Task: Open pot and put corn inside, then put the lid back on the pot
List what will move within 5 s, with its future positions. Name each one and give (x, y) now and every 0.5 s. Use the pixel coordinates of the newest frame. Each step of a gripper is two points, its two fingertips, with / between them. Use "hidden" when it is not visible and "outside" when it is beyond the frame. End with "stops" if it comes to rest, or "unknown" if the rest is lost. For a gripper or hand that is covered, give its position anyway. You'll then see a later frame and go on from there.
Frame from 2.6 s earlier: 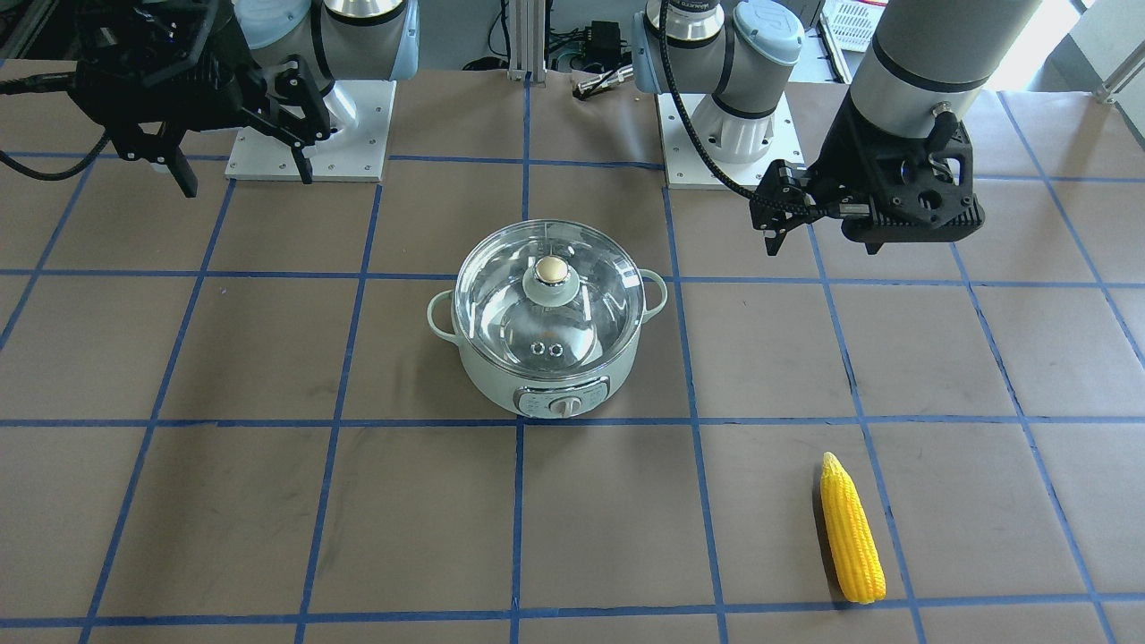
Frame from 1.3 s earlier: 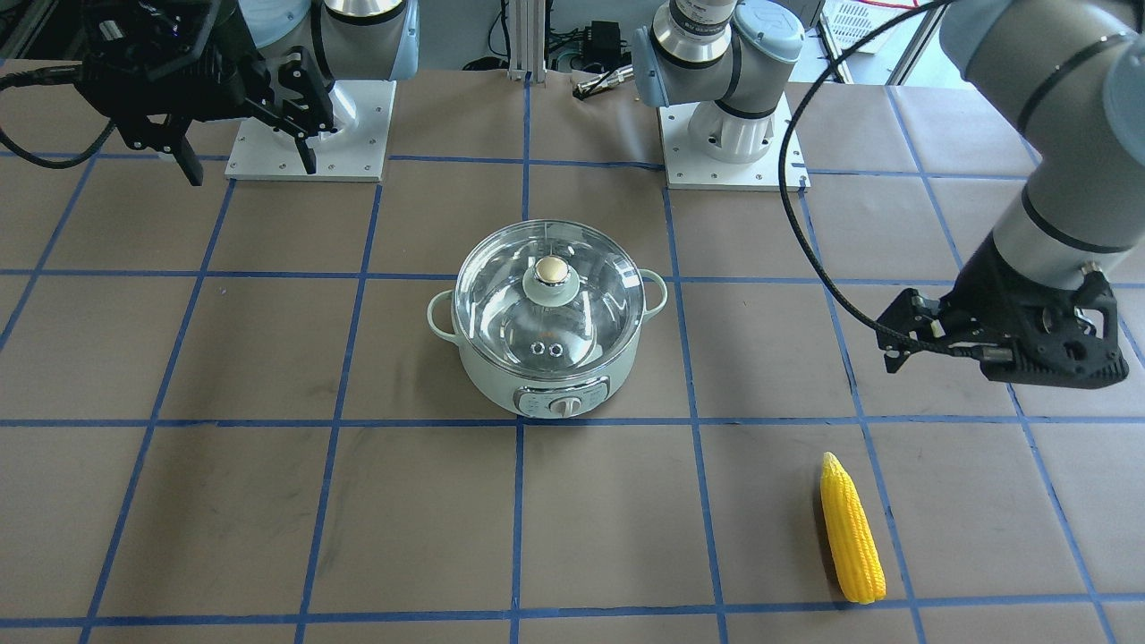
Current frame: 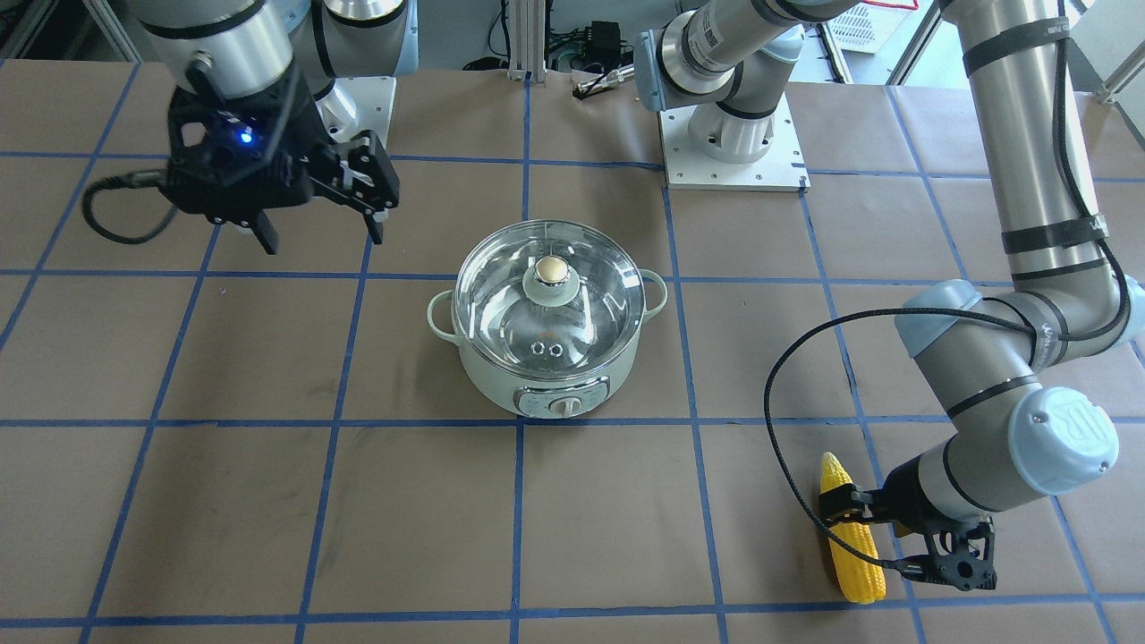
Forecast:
glass pot lid with knob: (547, 293) (547, 293) (547, 293) (547, 293) (547, 293) (547, 293) (547, 293) (529, 293) (473, 293) (303, 290) (230, 291)
yellow corn cob: (852, 529) (853, 528) (856, 524) (870, 492) (884, 460) (881, 439) (851, 436) (825, 422) (782, 399) (662, 366) (602, 343)
robot's left gripper: (892, 529)/(825, 522) (871, 528)/(811, 525) (854, 524)/(826, 525) (885, 485)/(854, 486) (899, 444)/(875, 446) (873, 437)/(848, 440) (846, 437)/(821, 439) (813, 416)/(787, 418) (788, 401)/(761, 402) (662, 353)/(635, 352) (562, 303)/(538, 303)
robot's right gripper: (376, 240)/(277, 247) (531, 298)/(446, 301) (584, 304)/(509, 303) (591, 303)/(520, 298) (586, 292)/(516, 286) (578, 288)/(519, 283) (569, 289)/(529, 285) (570, 288)/(532, 285) (505, 272)/(463, 270) (323, 264)/(274, 267) (178, 264)/(124, 268)

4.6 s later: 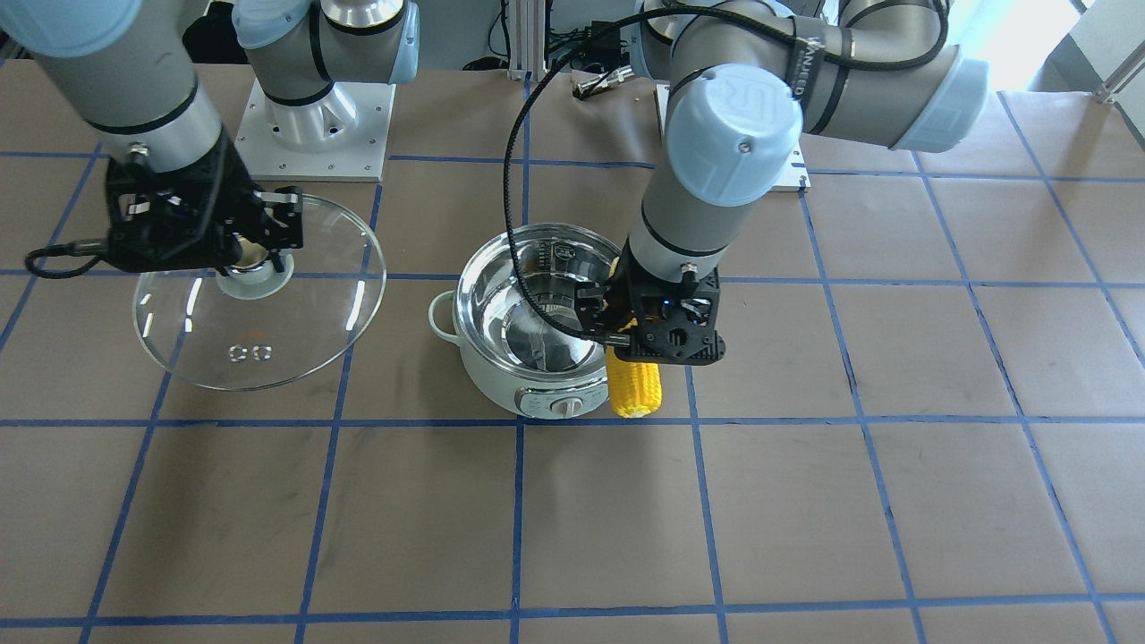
glass pot lid with knob: (259, 290) (220, 291) (181, 292) (155, 294) (159, 295) (203, 291) (271, 283) (353, 282) (443, 285) (533, 287) (555, 290)
yellow corn cob: (632, 358) (592, 338) (553, 319) (529, 310) (538, 323) (546, 326) stops
robot's left gripper: (633, 341)/(607, 340) (546, 291)/(523, 291) (538, 273)/(515, 272) (536, 280)/(514, 278) (552, 281)/(503, 276) (592, 285)/(522, 281) (727, 312)/(645, 310) (841, 306)/(750, 308) (865, 296)/(773, 300) stops
robot's right gripper: (274, 265)/(223, 268) (169, 265)/(115, 269) (165, 265)/(112, 270) (165, 264)/(112, 268) (170, 265)/(117, 269) (177, 265)/(124, 269) (252, 261)/(201, 263) (416, 249)/(370, 246) (539, 254)/(497, 254) (573, 269)/(533, 269) (580, 285)/(540, 286)

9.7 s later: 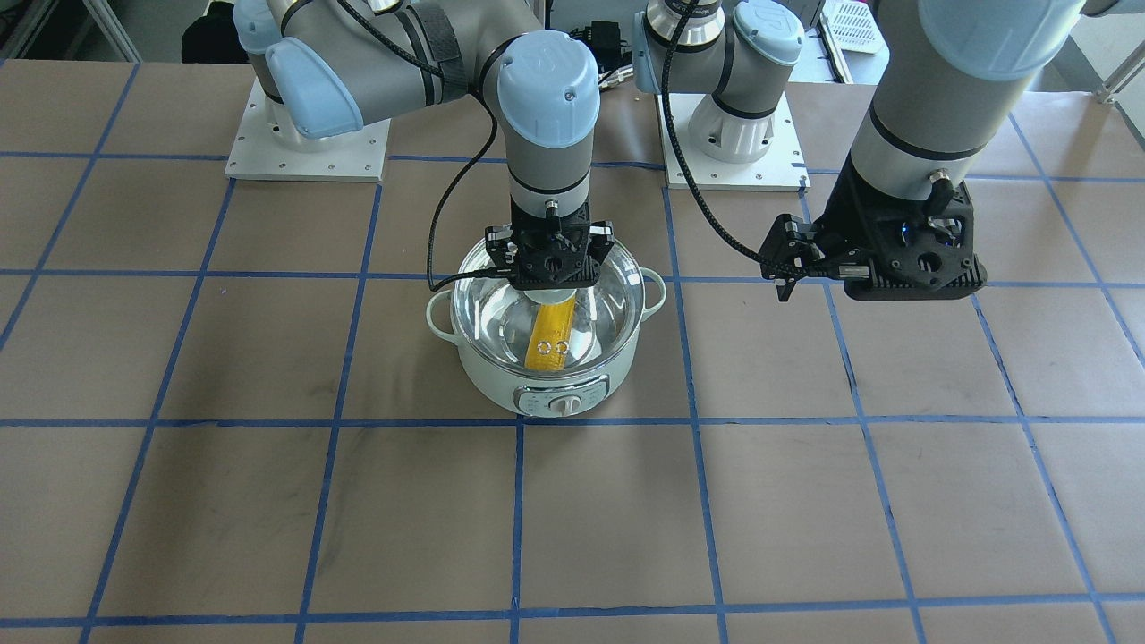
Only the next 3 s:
robot's left gripper: (875, 292)/(784, 295) (875, 292)/(784, 295) (874, 292)/(783, 295) (868, 288)/(776, 289) (838, 250)/(748, 245) stops
robot's right gripper: (567, 284)/(530, 285) (572, 287)/(521, 289) (529, 290)/(446, 297) (343, 226)/(238, 236) (261, 207)/(149, 216) (264, 207)/(152, 212) (286, 208)/(176, 207)

